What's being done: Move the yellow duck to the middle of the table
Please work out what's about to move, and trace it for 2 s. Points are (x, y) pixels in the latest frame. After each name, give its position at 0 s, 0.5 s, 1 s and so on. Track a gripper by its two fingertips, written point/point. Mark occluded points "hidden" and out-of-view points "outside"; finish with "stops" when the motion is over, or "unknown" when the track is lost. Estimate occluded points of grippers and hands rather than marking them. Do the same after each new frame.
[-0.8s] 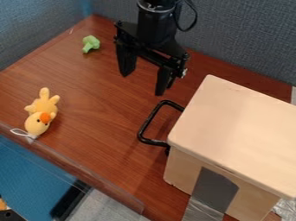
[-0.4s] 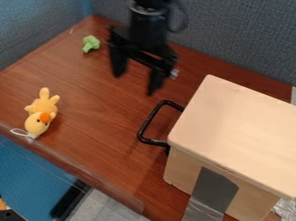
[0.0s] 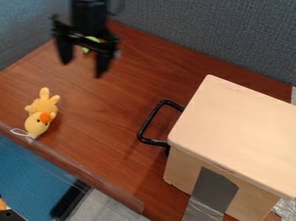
yellow plush duck: (41, 114) (41, 114) (40, 114) (67, 98) (113, 72)
black robot gripper: (66, 64)/(98, 78) (49, 87)/(80, 100) (31, 110)/(62, 122) (55, 104)/(79, 114) (105, 78)/(120, 86)

